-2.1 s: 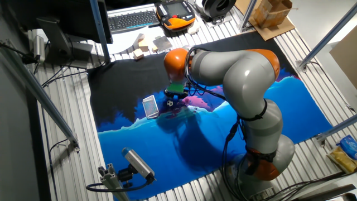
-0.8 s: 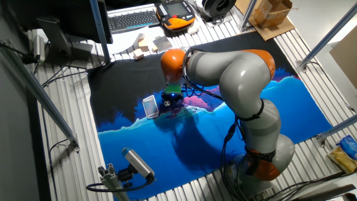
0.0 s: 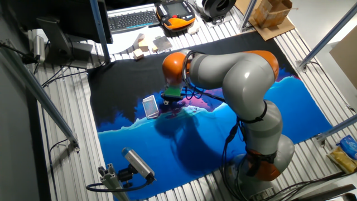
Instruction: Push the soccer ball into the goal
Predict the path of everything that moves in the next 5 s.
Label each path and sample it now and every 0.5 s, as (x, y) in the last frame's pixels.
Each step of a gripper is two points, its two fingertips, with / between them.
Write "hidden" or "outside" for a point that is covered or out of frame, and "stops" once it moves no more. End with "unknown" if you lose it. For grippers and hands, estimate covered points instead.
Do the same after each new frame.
small black and white soccer ball: (166, 102) (168, 101) (167, 101) (166, 100) (164, 100) (164, 100) (162, 101) (160, 102) (158, 102) stops

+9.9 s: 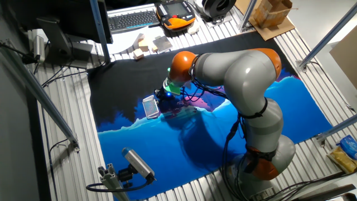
gripper: (160, 101)/(160, 101) (159, 100)/(159, 100) (159, 101)/(159, 101) (159, 101)/(159, 101) (158, 102)/(158, 102) (157, 103)/(157, 103) (157, 103)/(157, 103) (159, 102)/(159, 102) (162, 101)/(162, 101) (168, 100)/(168, 100) (174, 99)/(174, 99)

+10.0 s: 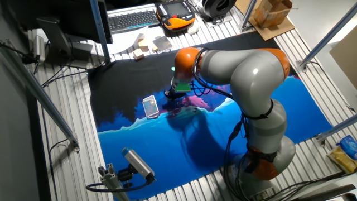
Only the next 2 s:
gripper: (172, 100)/(172, 100) (174, 97)/(176, 97) (182, 91)/(187, 90) (195, 86)/(196, 86) (202, 84)/(202, 84)

